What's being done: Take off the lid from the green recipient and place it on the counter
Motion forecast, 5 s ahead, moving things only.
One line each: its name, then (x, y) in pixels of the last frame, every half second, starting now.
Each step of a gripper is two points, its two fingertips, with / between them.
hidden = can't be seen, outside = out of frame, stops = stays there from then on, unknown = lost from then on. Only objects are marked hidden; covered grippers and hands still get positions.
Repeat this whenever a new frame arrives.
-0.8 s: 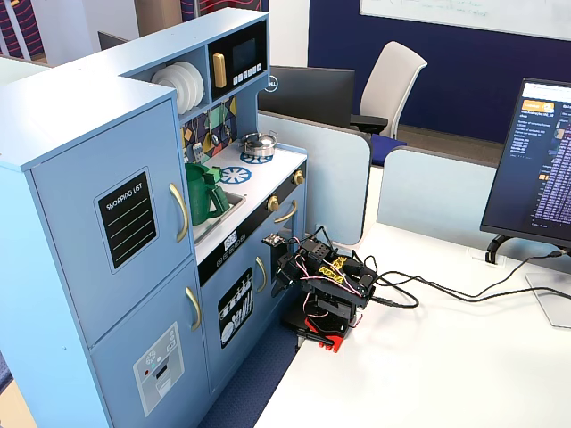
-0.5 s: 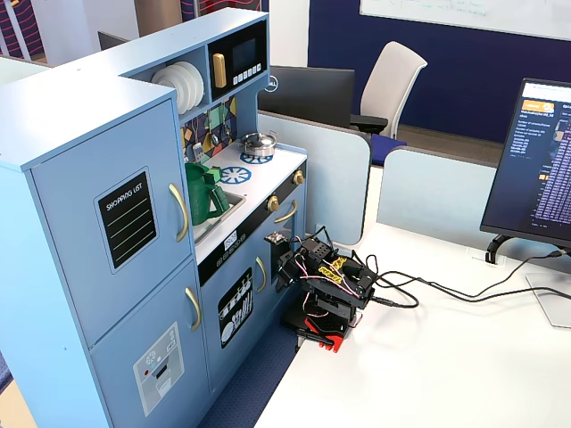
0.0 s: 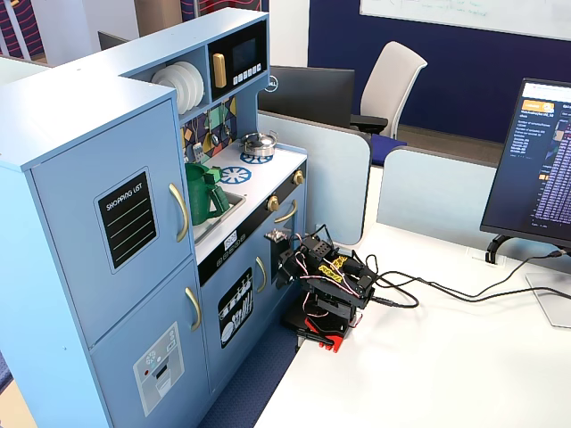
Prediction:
green lid: (195, 172) (195, 172) (195, 172) (195, 172) (195, 171) (194, 168) (192, 165) (206, 153) (244, 142) (248, 156) (246, 170)
black robot gripper: (277, 288)/(279, 289) (252, 218)/(255, 216) (233, 205)/(240, 197) (214, 192)/(226, 179) (202, 182)/(216, 167) (200, 176)/(214, 164) (199, 170)/(211, 162) (216, 156)/(229, 148) (251, 145)/(264, 141) (255, 159)/(267, 156) (253, 171)/(264, 169)

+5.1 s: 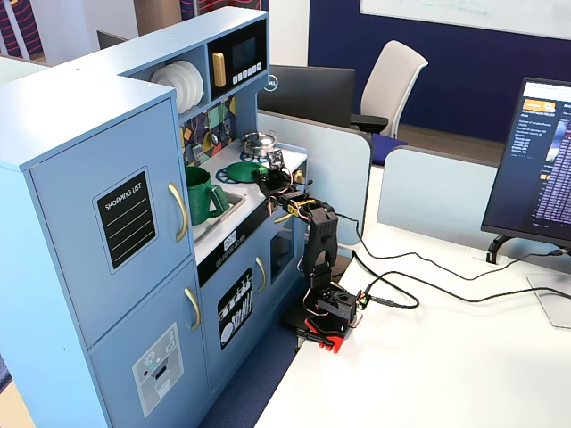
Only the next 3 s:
black robot gripper: (252, 173)/(264, 171) (239, 176)/(264, 170) (244, 180)/(270, 171) (257, 201)/(276, 195) (265, 253)/(275, 251) (262, 293)/(271, 290) (272, 298)/(275, 299)

